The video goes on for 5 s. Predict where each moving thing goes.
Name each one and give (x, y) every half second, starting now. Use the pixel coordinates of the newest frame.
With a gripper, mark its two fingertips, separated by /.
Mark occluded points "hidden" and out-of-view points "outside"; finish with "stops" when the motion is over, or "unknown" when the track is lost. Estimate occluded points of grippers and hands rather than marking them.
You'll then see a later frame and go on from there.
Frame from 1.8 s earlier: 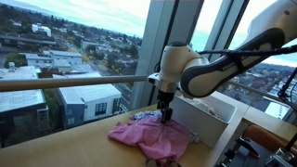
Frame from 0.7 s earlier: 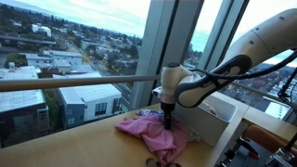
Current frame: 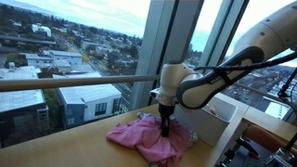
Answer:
pink garment: (151, 141) (156, 120) (165, 92) (187, 53) (218, 24) (224, 39) (221, 54) (211, 72) (205, 77) (205, 71) (204, 73)
blue and white patterned garment: (162, 128) (158, 114) (165, 91) (190, 55) (220, 28) (226, 42) (222, 57) (212, 74) (207, 79) (206, 75) (205, 77)
gripper: (162, 131)/(163, 132) (163, 116)/(163, 116) (174, 74)/(174, 74) (194, 36)/(194, 36) (230, 4)/(230, 4) (237, 18)/(237, 18) (231, 33)/(231, 33) (218, 55)/(218, 55) (211, 64)/(211, 64) (214, 56)/(214, 56) (213, 55)/(213, 56)

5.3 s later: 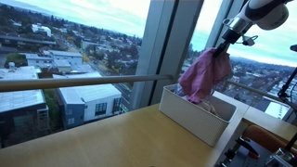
pink garment: (204, 75) (202, 87) (197, 96) (196, 100) stops
blue and white patterned garment: (205, 79) (205, 90) (200, 96) (200, 102) (200, 103) hidden hidden hidden hidden hidden hidden
brown plush toy: hidden hidden hidden hidden hidden hidden hidden hidden hidden (157, 161) (161, 112)
gripper: (210, 61)/(210, 61) (207, 75)/(207, 75) (208, 76)/(207, 77) (202, 70)/(204, 74) (192, 106)/(200, 117) (177, 144)/outside (164, 165)/outside outside outside outside (158, 120)/(158, 120)

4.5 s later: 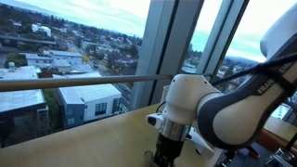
brown plush toy: (157, 165) (160, 116) (165, 74) (180, 79) (193, 84) (190, 89) (189, 91) stops
gripper: outside (157, 124)/(157, 124) (170, 77)/(170, 77) (189, 76)/(189, 76) (197, 89)/(197, 90) (200, 78)/(198, 80) (202, 67)/(200, 71) (195, 75)/(194, 79) (194, 73)/(192, 76) stops

